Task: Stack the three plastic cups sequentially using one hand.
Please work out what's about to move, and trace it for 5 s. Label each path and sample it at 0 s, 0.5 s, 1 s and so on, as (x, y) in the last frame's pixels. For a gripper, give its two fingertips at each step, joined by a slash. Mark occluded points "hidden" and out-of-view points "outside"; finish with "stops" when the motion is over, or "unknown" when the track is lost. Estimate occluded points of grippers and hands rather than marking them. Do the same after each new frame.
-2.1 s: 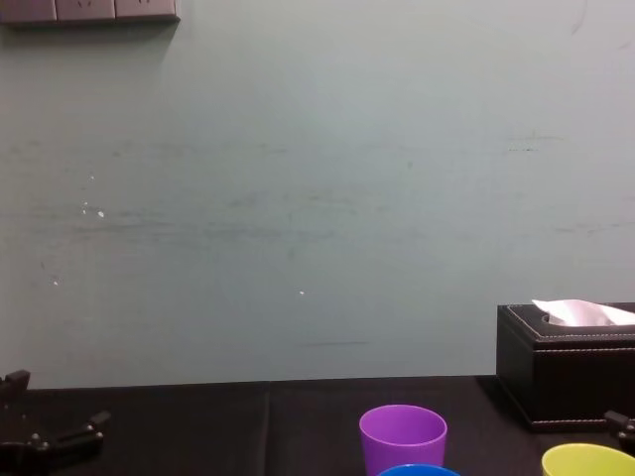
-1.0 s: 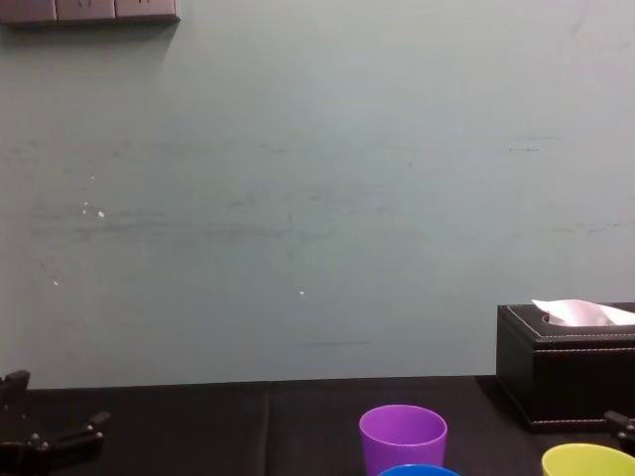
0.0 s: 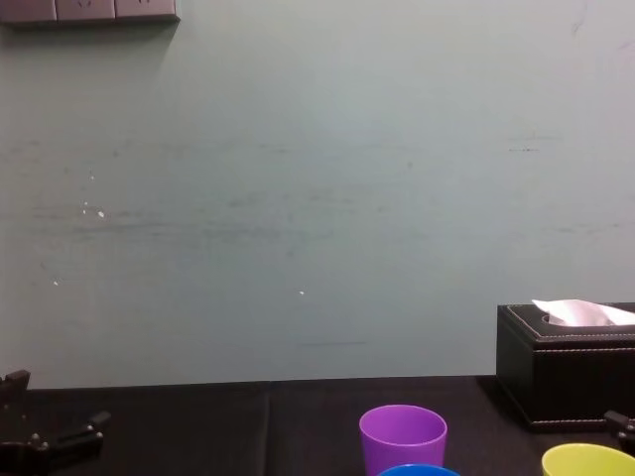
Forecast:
right gripper: (610, 420)/(633, 380) (610, 420)/(633, 380) (617, 409)/(633, 370) (625, 398)/(633, 361) outside outside outside outside outside outside outside

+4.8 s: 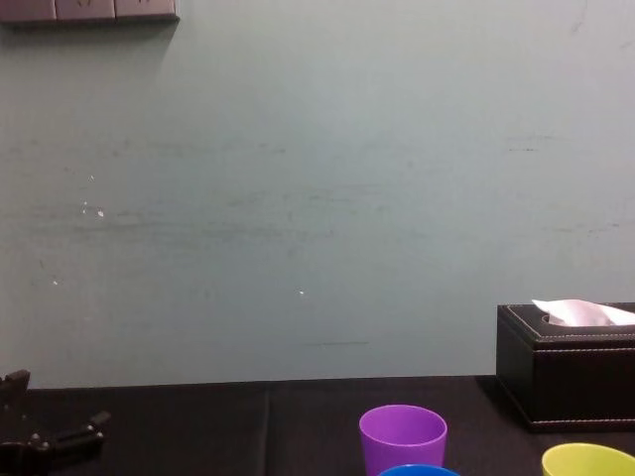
yellow-green plastic cup: (584, 474) (585, 474) (587, 474) (581, 474) (530, 372) (471, 364) (412, 357) (400, 373) (400, 395) (400, 416) (401, 424)
right gripper: outside outside outside (537, 464)/(590, 437) (481, 346)/(536, 326) (423, 340)/(477, 320) (366, 333)/(418, 315) (354, 351)/(406, 331) (354, 375)/(406, 352) (355, 398)/(406, 373) (353, 400)/(410, 372)

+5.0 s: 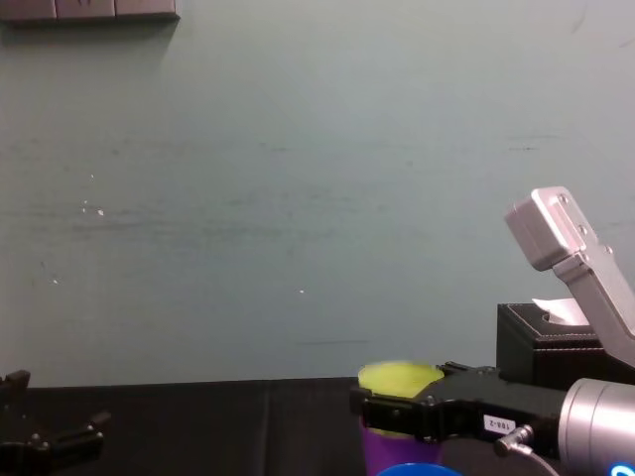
yellow-green plastic cup: (401, 424) (403, 449) stops
right gripper: (353, 400)/(410, 372) (350, 399)/(417, 370) (391, 372)/(459, 342) (464, 406)/(531, 370) outside outside outside outside outside outside outside

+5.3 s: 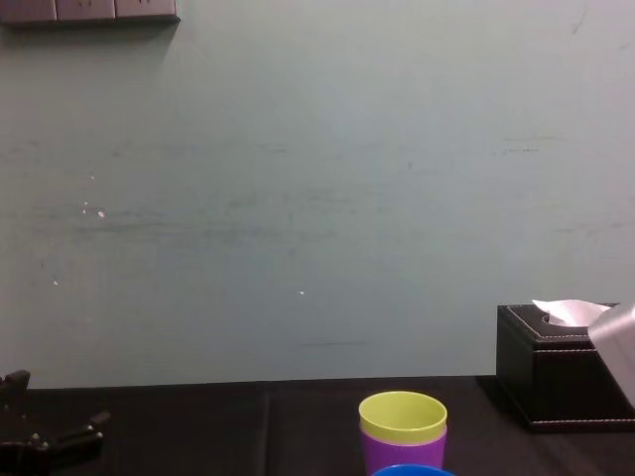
blue plastic cup: (413, 474) (430, 452) (425, 374) (411, 337) (404, 355) (403, 367) (403, 390) (403, 438) stops
right gripper: outside (382, 446)/(439, 412) (378, 359)/(433, 331) (367, 322)/(419, 299) (360, 340)/(411, 316) (359, 354)/(410, 329) (356, 354)/(414, 325) (361, 354)/(423, 321) (435, 344)/(502, 312) (538, 371)/(625, 339) (567, 391)/(633, 358)

